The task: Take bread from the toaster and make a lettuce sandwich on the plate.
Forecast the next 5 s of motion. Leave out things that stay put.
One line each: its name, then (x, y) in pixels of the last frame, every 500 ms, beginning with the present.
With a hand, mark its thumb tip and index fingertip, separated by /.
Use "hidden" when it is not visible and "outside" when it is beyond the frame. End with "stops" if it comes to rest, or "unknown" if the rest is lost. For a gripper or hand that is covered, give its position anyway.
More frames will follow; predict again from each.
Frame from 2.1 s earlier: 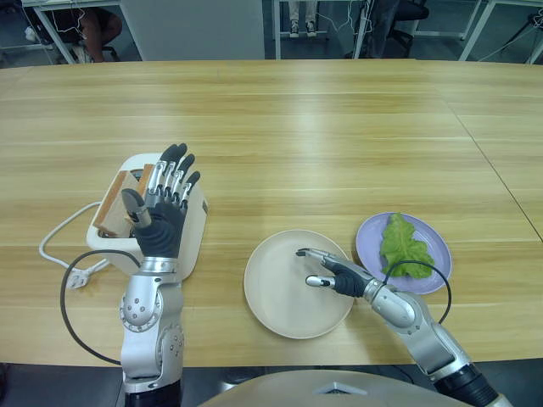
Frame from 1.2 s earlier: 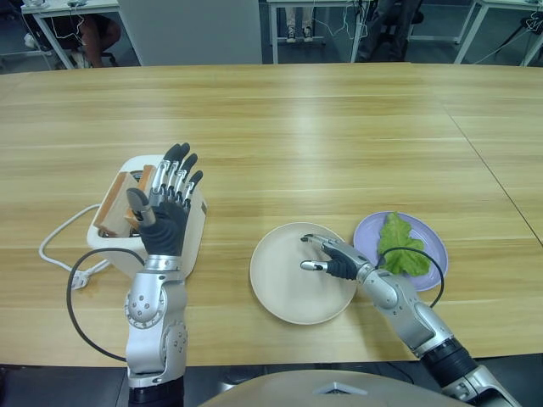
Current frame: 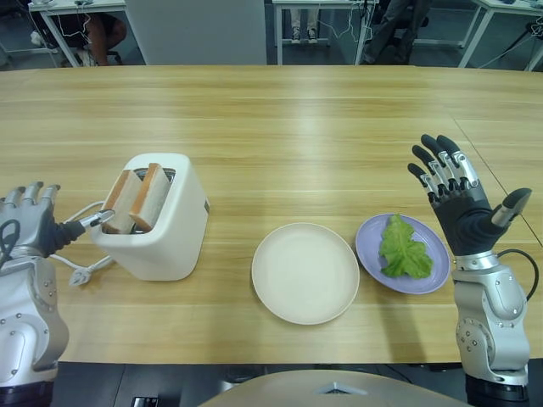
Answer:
white bread slice: (125, 207) (129, 206) (121, 193) (107, 160) (162, 154) (274, 207) (308, 274) stops
green lettuce leaf: (404, 249) (406, 249) (408, 250) (408, 251) (408, 251) (405, 248) (401, 244) (402, 246) (387, 238) (338, 237) (311, 243)
left robot hand: (113, 213)/(58, 187) (131, 213)/(83, 186) (127, 198)/(87, 171) (100, 160)/(66, 141) (148, 146)/(125, 126) (266, 191)/(256, 167) (306, 257)/(301, 241) (301, 257)/(289, 233) (291, 230)/(275, 180) (213, 213)/(179, 179) (166, 193)/(124, 167)
right robot hand: (529, 191)/(439, 137) (537, 193)/(445, 138) (535, 194)/(444, 139) (528, 197)/(441, 139) (467, 230)/(408, 165) (389, 269)/(378, 207) (407, 253)/(406, 217) (408, 254)/(399, 232) (398, 241)/(389, 222) (348, 239)/(337, 219) (321, 243)/(307, 217)

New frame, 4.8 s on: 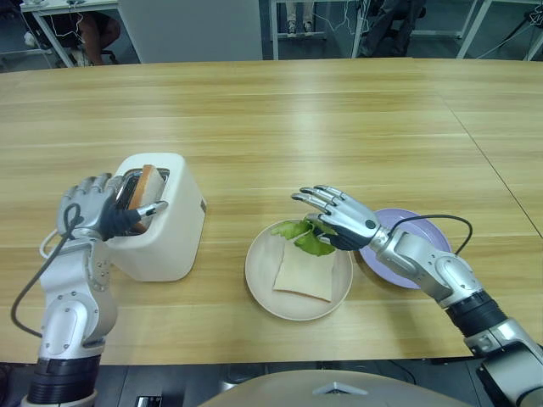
white bread slice: (304, 271) (307, 275) (310, 279) (310, 280) (307, 280) (307, 280) (303, 276) (293, 268) (293, 265) (292, 261) (284, 249)
white bread slice: (145, 202) (153, 176) (161, 150) (208, 157) (290, 221) (318, 268) (307, 265) (296, 258) (297, 253) (296, 249) (287, 239)
green lettuce leaf: (309, 237) (313, 252) (318, 267) (319, 275) (318, 275) (319, 276) (314, 274) (305, 266) (305, 263) (303, 259) (295, 247)
beige plate: (299, 270) (302, 272) (306, 274) (306, 276) (304, 276) (304, 276) (300, 272) (289, 265) (289, 261) (288, 257) (280, 245)
left robot hand: (166, 203)/(121, 178) (164, 176)/(128, 151) (162, 149)/(136, 124) (202, 154)/(182, 131) (282, 214)/(266, 198) (307, 257)/(294, 247) (300, 259)/(282, 246) (271, 210)/(240, 163) (248, 215)/(245, 195) (245, 330)/(251, 320) (244, 310)/(253, 300)
right robot hand: (318, 237)/(306, 218) (325, 251)/(309, 216) (331, 265)/(312, 215) (353, 279)/(334, 211) (369, 312)/(345, 234) (349, 354)/(313, 286) (335, 338)/(302, 284) (316, 310)/(291, 269) (330, 258)/(317, 243) (347, 327)/(336, 320) (322, 324)/(312, 315)

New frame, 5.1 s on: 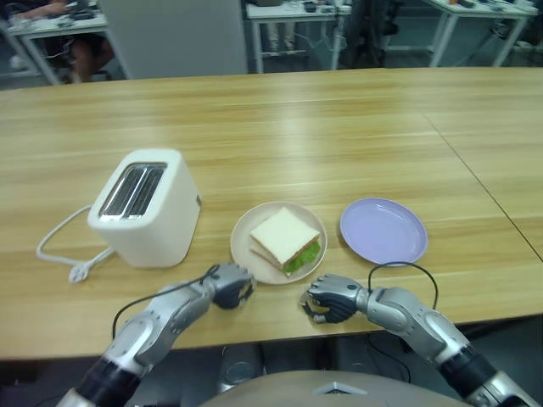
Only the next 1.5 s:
white bread slice: (282, 246) (285, 227) (288, 207) (292, 188)
white bread slice: (285, 237) (288, 216) (291, 195) (294, 175)
green lettuce leaf: (293, 244) (296, 225) (298, 205) (301, 186)
beige plate: (278, 242) (282, 223) (286, 203) (289, 183)
left robot hand: (243, 298)/(253, 287) (214, 246)/(237, 220) (184, 193)/(221, 152) (154, 140)/(205, 85)
right robot hand: (315, 319)/(305, 309) (362, 254)/(339, 235) (409, 189)/(372, 161) (456, 125)/(406, 87)

